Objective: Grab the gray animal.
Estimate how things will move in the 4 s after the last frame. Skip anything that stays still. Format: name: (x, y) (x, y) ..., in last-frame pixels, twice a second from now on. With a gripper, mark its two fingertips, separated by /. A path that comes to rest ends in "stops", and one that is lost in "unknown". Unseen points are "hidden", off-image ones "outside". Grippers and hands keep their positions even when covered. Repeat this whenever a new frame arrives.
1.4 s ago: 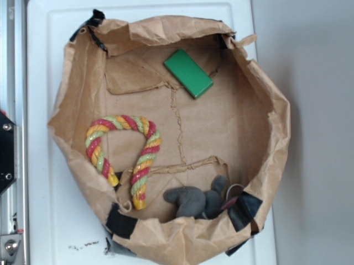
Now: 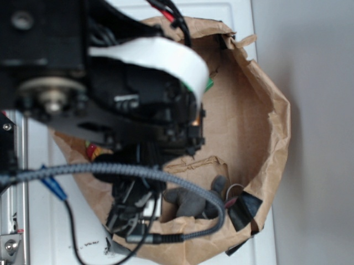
gray plush animal: (198, 203) (198, 203) (198, 203) (198, 203) (198, 203) (198, 201) (195, 196) (193, 190) (173, 151)
multicolored twisted rope: (126, 151) (126, 151) (126, 151) (126, 151) (136, 152) (133, 151) stops
robot's right gripper: (162, 140)/(155, 214) (168, 142)/(160, 215) (205, 138)/(188, 192) (181, 149)/(156, 197) (181, 180)/(157, 227) (200, 200)/(181, 248) (227, 197)/(217, 240) (226, 187)/(218, 219) (186, 118)/(175, 155)

